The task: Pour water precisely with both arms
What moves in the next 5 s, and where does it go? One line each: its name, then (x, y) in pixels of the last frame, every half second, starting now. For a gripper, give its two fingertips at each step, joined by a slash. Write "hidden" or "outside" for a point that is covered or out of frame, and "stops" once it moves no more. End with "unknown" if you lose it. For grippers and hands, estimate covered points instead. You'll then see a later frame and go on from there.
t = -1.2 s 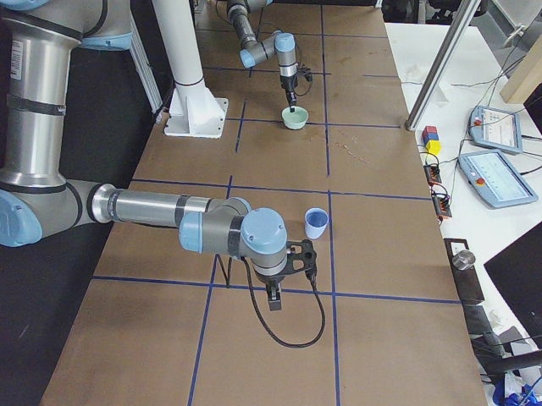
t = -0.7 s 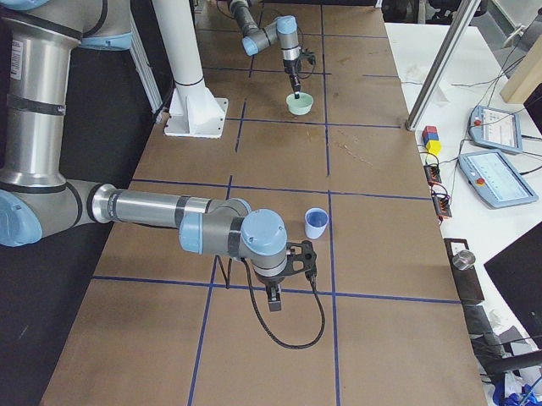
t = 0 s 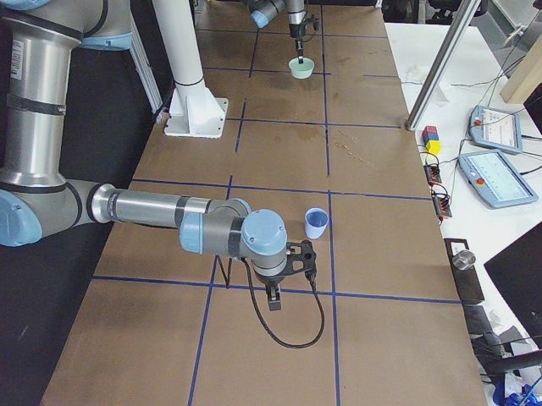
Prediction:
light green bowl: (302, 68) (302, 47) stops
robot's left gripper: (302, 59)/(302, 60) (303, 45)/(303, 45) (302, 44)/(302, 44) (302, 45)/(301, 45) (302, 43)/(302, 45) (305, 35)/(303, 39) (312, 16)/(308, 21) outside outside outside outside

